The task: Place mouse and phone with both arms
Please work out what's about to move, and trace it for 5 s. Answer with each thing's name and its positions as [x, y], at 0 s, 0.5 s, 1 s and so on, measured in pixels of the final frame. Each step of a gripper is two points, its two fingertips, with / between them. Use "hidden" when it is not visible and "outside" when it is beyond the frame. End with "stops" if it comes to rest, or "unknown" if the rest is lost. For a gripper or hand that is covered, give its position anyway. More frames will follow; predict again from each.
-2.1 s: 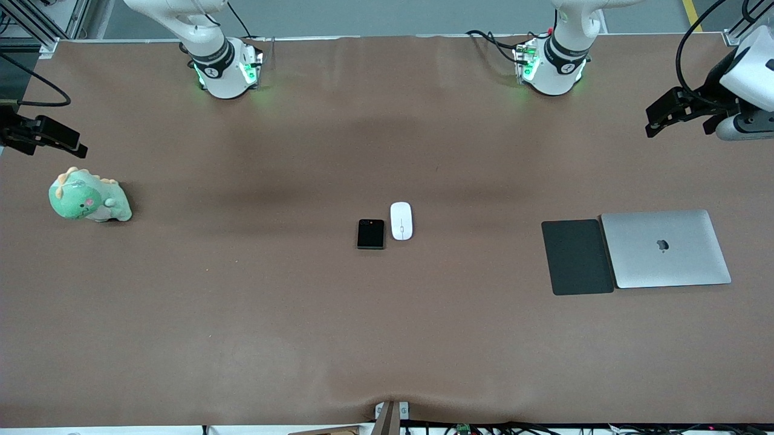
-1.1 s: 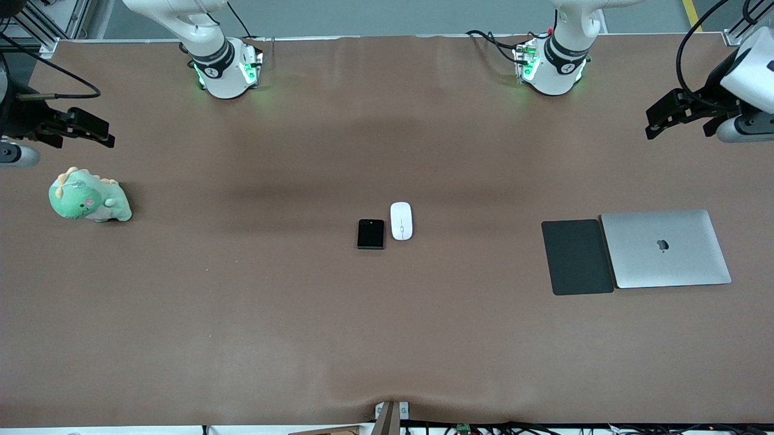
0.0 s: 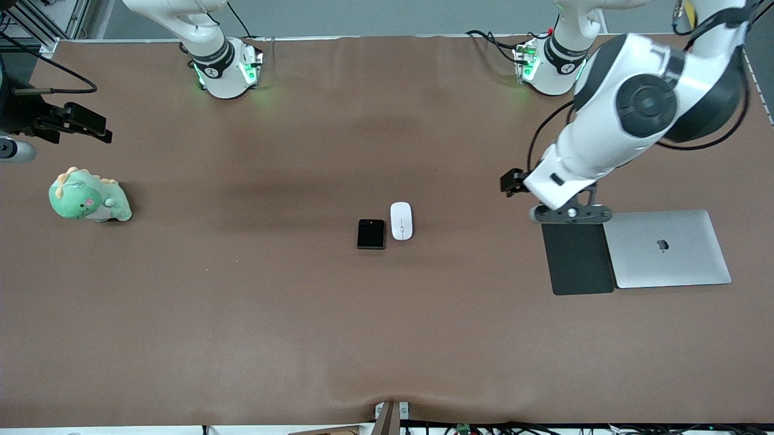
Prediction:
white computer mouse: [402, 220] [402, 220] [402, 220] hidden hidden hidden hidden [408, 233] [449, 244] [511, 252] [554, 254]
robot's left gripper: [508, 194]/[550, 194] [453, 215]/[491, 214] [411, 221]/[445, 217] [392, 219]/[421, 216] [390, 224]/[417, 221] [388, 226]/[414, 222] [388, 223]/[408, 220] [395, 231]/[414, 228] [431, 248]/[453, 245] [506, 259]/[529, 260] [546, 256]/[569, 255]
robot's right gripper: [61, 139]/[109, 138] [61, 139]/[109, 138] [61, 139]/[109, 138] [63, 140]/[111, 140] [100, 156]/[144, 152] [161, 197]/[202, 190] [198, 227]/[235, 221] [253, 243]/[288, 237] [310, 245]/[343, 241] [342, 247]/[374, 243] [355, 245]/[386, 241]

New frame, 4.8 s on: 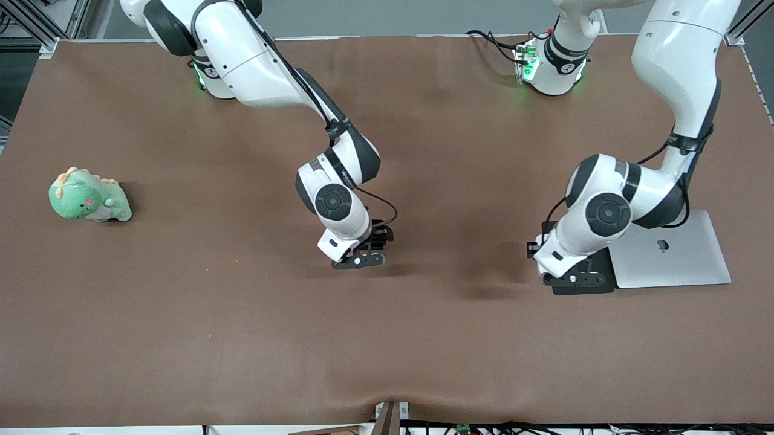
white computer mouse: [547, 254] [565, 254] [574, 255] [578, 259] stops
small black phone: [371, 233] [371, 233] [371, 233] [340, 245] [256, 253] [187, 242] [167, 231] [146, 221] stops
robot's left gripper: [536, 257]/[559, 257] [556, 258]/[578, 256] [566, 258]/[588, 256] [570, 262]/[591, 260] [573, 260]/[594, 259] [570, 262]/[590, 260] [568, 262]/[588, 261] [568, 265]/[600, 263] [592, 266]/[631, 264] [627, 234]/[675, 229] [647, 189]/[703, 183]
robot's right gripper: [352, 245]/[383, 241] [354, 245]/[385, 242] [355, 242]/[383, 242] [325, 250]/[350, 255] [238, 259]/[265, 265] [172, 250]/[198, 252] [131, 243]/[156, 243] [132, 229]/[155, 230] [134, 226]/[162, 226] [143, 241]/[174, 238] [134, 224]/[168, 225]

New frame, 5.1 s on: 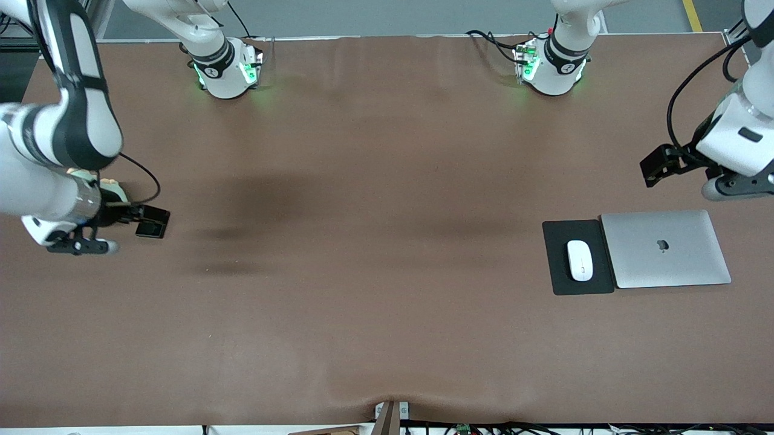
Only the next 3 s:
robot's left gripper: [649, 183]/[705, 177] [655, 157]/[712, 155] [641, 145]/[695, 144] [647, 137]/[701, 135] stops
robot's right gripper: [129, 219]/[164, 219] [82, 165]/[123, 165] [51, 148]/[96, 150] [43, 151]/[90, 154] [46, 154]/[93, 156] [52, 158]/[98, 160] [51, 158]/[98, 160]

